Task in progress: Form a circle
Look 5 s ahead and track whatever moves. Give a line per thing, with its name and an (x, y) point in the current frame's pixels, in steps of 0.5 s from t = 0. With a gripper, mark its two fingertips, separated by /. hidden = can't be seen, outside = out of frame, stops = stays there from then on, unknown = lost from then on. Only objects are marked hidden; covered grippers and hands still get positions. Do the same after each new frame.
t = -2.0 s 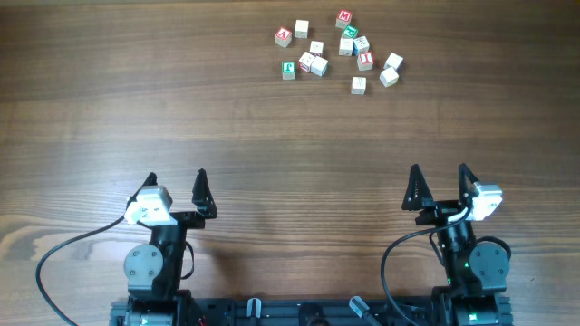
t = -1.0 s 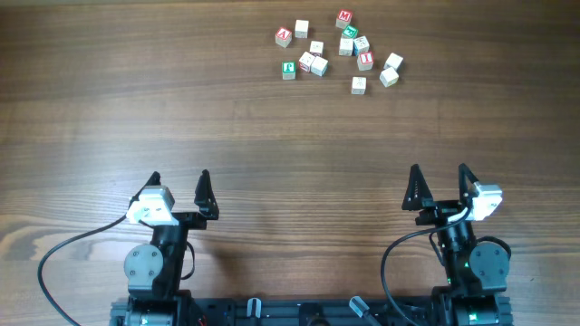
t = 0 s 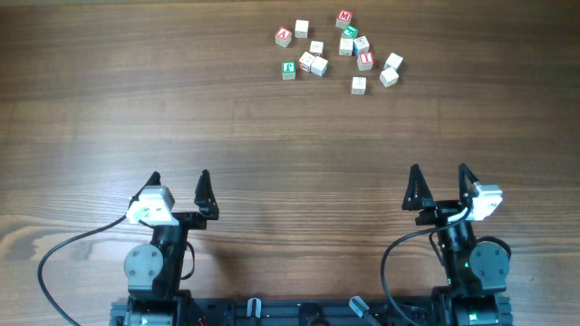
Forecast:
left gripper: (157, 172)/(206, 169) (156, 171)/(206, 169) (159, 159)/(209, 162) (166, 135)/(218, 146) (212, 134)/(253, 142) (237, 101)/(266, 105) (250, 40)/(269, 50) (290, 21)/(296, 32) (279, 65)/(296, 65) (278, 70)/(295, 70) (281, 76)/(297, 76)

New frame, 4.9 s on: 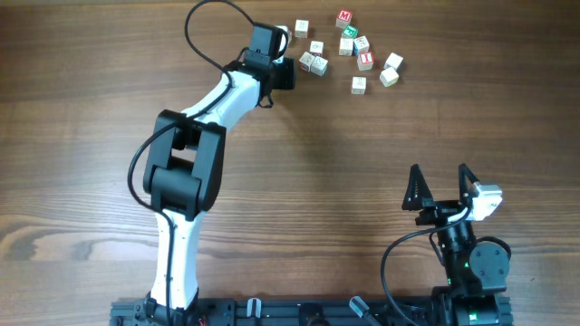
left gripper: (279, 72)/(295, 72) (289, 88)/(305, 90) (289, 108)/(306, 111) (289, 120)/(306, 123) (290, 104)/(311, 105) (237, 152)/(251, 153) (175, 213)/(194, 210) (165, 222)/(186, 217) stops
right gripper: (415, 164)/(462, 164) (415, 164)/(462, 164) (415, 164)/(462, 164) (415, 164)/(462, 164) (415, 164)/(462, 164) (415, 164)/(462, 164) (417, 163)/(459, 165) (425, 161)/(440, 160) (413, 113)/(419, 109) (374, 81)/(382, 76) (358, 81)/(371, 77)

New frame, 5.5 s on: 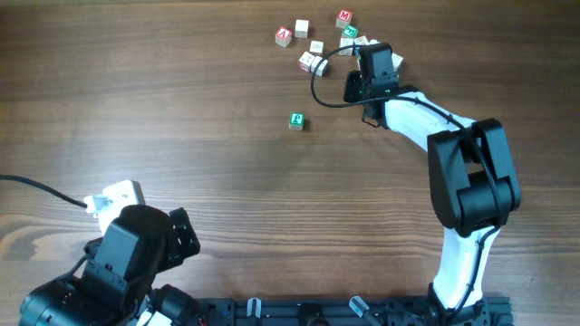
white block with red markings: hidden (342, 114) (332, 120) (325, 123) hidden (329, 119) stops
right gripper: (350, 87)/(367, 85) (339, 108)/(355, 103) (326, 122)/(340, 114) (320, 126)/(333, 118) (319, 122)/(335, 115) (334, 109)/(344, 106) (339, 105)/(344, 103) (343, 104)/(347, 103) (343, 107)/(347, 106) (339, 112)/(343, 112) (338, 114)/(341, 114)

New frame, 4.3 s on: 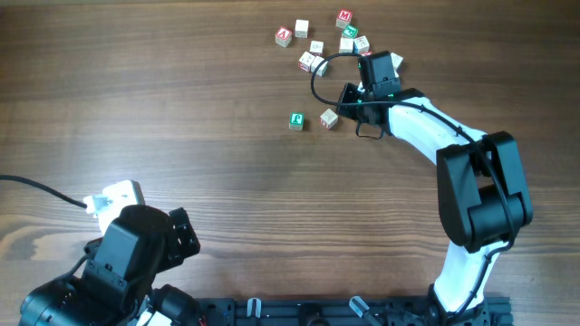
right gripper: (340, 111)/(343, 111) (338, 113)/(342, 113) (337, 115)/(340, 115) (336, 116)/(339, 116) (335, 117)/(339, 117) (335, 118)/(339, 118) (335, 118)/(339, 118) (335, 119)/(339, 119) (334, 119)/(338, 119) (332, 120)/(335, 120) (329, 121)/(333, 121)

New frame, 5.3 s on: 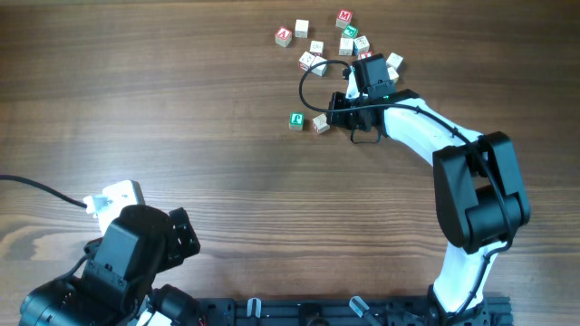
right gripper: (328, 121)/(332, 121) (331, 118)/(334, 118) (284, 114)/(287, 114) (286, 119)/(289, 119) (288, 124)/(292, 124) (287, 132)/(291, 131) (285, 141)/(288, 139) (287, 139)/(291, 138) (285, 133)/(289, 131) stops

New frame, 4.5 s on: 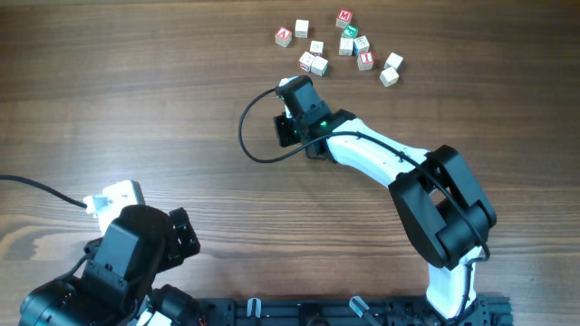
right gripper: (286, 133)/(290, 131) (289, 132)/(292, 131) (291, 131)/(295, 130) (291, 133)/(295, 132) (290, 134)/(294, 132) (294, 129)/(297, 127) (300, 122)/(304, 120) (306, 117)/(310, 116) (309, 122)/(313, 121) (310, 124)/(314, 123) (316, 120)/(319, 120)

